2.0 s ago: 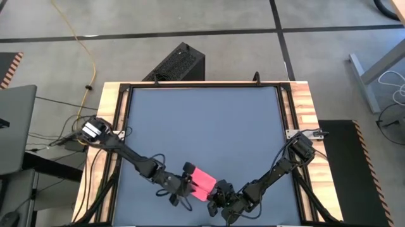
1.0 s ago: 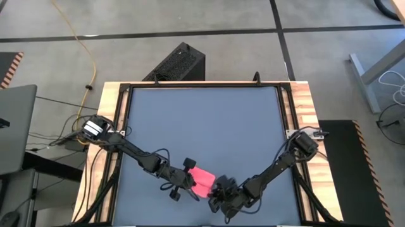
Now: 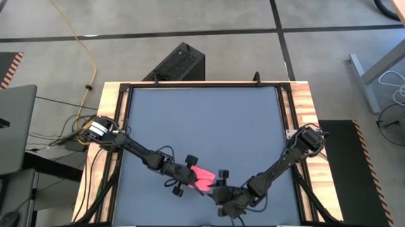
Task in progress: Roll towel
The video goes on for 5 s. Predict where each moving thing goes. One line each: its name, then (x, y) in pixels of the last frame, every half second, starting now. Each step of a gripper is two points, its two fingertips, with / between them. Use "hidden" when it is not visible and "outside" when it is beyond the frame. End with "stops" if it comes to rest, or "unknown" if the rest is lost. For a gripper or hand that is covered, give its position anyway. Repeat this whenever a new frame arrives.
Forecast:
pink towel: (200, 178) (199, 178) (199, 178) (198, 182) (197, 186) (197, 187) (200, 188) (199, 190) (197, 191) stops
robot's left gripper: (198, 180)/(198, 180) (198, 178)/(198, 178) (196, 176)/(196, 176) (179, 172)/(179, 172) (176, 181)/(174, 184) (188, 184)/(183, 191) (192, 183)/(191, 185) (188, 190)/(188, 190) (186, 186)/(186, 186) (184, 189)/(184, 189) (185, 190)/(185, 190)
robot's right gripper: (207, 195)/(207, 187) (207, 189)/(207, 181) (207, 186)/(207, 184) (206, 193)/(207, 192) (204, 198)/(204, 197) (205, 198)/(205, 197) (206, 201)/(206, 200) (206, 204)/(207, 202) (206, 208)/(206, 203) (203, 208)/(202, 205) (204, 202)/(203, 198)

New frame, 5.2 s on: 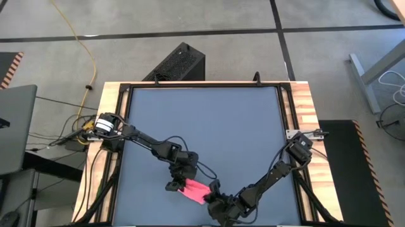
pink towel: (196, 190) (195, 192) (197, 194) (199, 193) (202, 192) (205, 190) (208, 188) stops
robot's left gripper: (185, 190)/(184, 192) (185, 188)/(182, 191) (187, 189)/(185, 192) (188, 187)/(186, 190) (189, 186)/(187, 188) (193, 188)/(190, 191) (198, 180)/(195, 185) (197, 177)/(193, 185) (196, 170)/(193, 177) (208, 177)/(204, 185) (213, 180)/(210, 187)
robot's right gripper: (204, 199)/(203, 197) (205, 203)/(205, 203) (208, 203)/(208, 203) (209, 205)/(209, 205) (210, 202)/(210, 202) (220, 196)/(220, 196) stops

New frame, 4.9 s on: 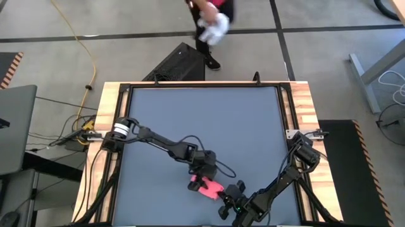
pink towel: (207, 187) (208, 187) (206, 178) (186, 160) (158, 132) (154, 124) (154, 124) (153, 124) (152, 124) stops
robot's left gripper: (212, 180)/(208, 187) (210, 178)/(207, 184) (204, 174)/(204, 174) (186, 158)/(186, 158) (158, 131)/(158, 131) (152, 121)/(152, 121) (148, 119)/(152, 119) (153, 111)/(157, 113) (170, 122)/(170, 123) (163, 113)/(163, 113) (157, 108)/(157, 108)
robot's right gripper: (219, 193)/(219, 193) (219, 199)/(220, 198) (223, 202)/(224, 200) (227, 202)/(227, 200) (221, 189)/(222, 188) (215, 178)/(216, 176) (214, 178)/(215, 176) (214, 177)/(215, 175) (210, 165)/(211, 163) (208, 160)/(209, 158) (205, 154)/(206, 152)

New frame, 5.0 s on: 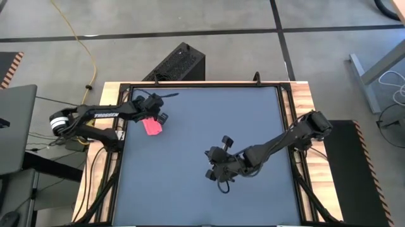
pink towel: (151, 122) (152, 122) (150, 130) (150, 145) (149, 157) (148, 164) (146, 172) (144, 175) stops
robot's left gripper: (157, 108)/(157, 108) (158, 117)/(158, 117) (156, 132)/(156, 132) (153, 147)/(153, 147) (151, 163)/(151, 163) (147, 178)/(147, 178) (152, 177)/(152, 177) (155, 177)/(155, 177) (158, 175)/(158, 175) (172, 171)/(172, 171) (174, 137)/(174, 137)
robot's right gripper: (205, 154)/(206, 152) (205, 134)/(206, 133) (204, 135)/(205, 134) (205, 142)/(205, 142) (205, 148)/(206, 147) (204, 145)/(205, 144) (203, 142)/(203, 141) (203, 139)/(203, 138) (203, 139)/(203, 138) (204, 137)/(204, 136) (209, 125)/(209, 125)

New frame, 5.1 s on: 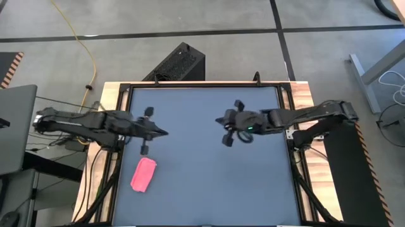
robot's left gripper: (169, 134)/(169, 134) (154, 134)/(154, 134) (157, 140)/(157, 140) stops
robot's right gripper: (213, 122)/(214, 121) (231, 124)/(231, 124) (233, 134)/(233, 134) (240, 130)/(240, 130) (249, 124)/(249, 124) (254, 124)/(254, 123) stops

